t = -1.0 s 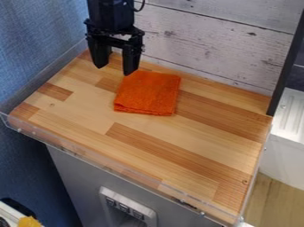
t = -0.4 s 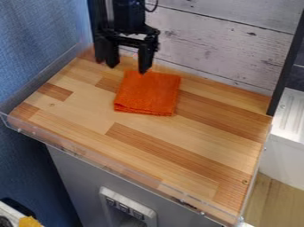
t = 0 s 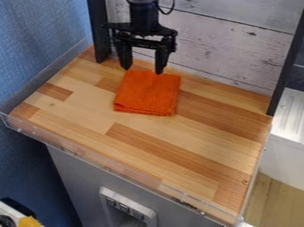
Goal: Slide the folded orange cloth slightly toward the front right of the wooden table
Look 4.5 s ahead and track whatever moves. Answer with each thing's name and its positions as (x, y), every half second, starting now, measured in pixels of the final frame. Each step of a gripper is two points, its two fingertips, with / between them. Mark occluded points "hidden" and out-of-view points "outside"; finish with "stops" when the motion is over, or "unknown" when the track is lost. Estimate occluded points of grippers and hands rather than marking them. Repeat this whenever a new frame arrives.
folded orange cloth: (148, 92) (148, 92) (148, 92) (148, 92) (150, 92) (151, 96) (153, 99) stops
black robot gripper: (127, 69)/(158, 74) (135, 80)/(155, 83) (143, 92)/(152, 93) (148, 97)/(153, 98) (152, 99)/(156, 100) (152, 99)/(159, 101) (151, 100)/(162, 102) (156, 83)/(178, 89) (169, 66)/(199, 75) (175, 58)/(206, 66)

